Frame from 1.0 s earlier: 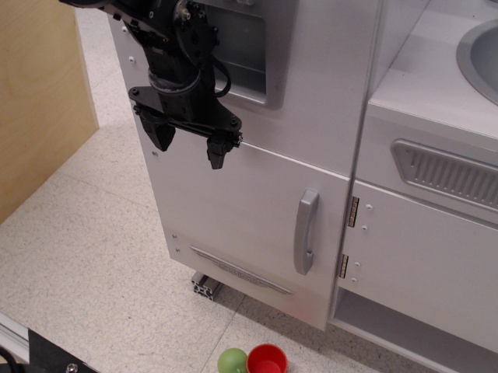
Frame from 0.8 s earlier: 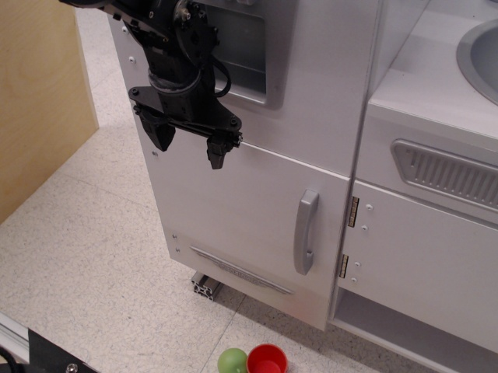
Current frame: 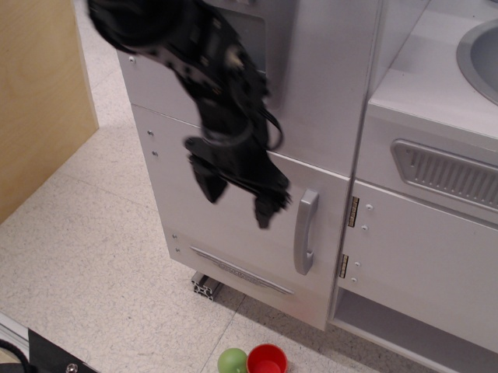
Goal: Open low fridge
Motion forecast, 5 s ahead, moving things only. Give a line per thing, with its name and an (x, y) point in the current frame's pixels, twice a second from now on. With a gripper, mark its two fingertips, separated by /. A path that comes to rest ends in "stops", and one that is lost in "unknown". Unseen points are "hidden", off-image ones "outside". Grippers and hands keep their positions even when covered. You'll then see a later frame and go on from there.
white lower fridge door: (241, 214) (241, 214) (241, 214) (239, 217) (225, 229) (225, 229) (225, 229) (220, 232) (202, 242) (160, 255) (115, 262)
black robot gripper: (212, 202)/(263, 228) (259, 214)/(307, 238) (272, 211)/(310, 228) (283, 229)/(300, 239) (254, 253)/(269, 263) (225, 199)/(271, 217) (263, 178)/(316, 197) (276, 196)/(327, 219) (242, 210)/(292, 232) (183, 222)/(229, 248) (135, 232)/(177, 260)

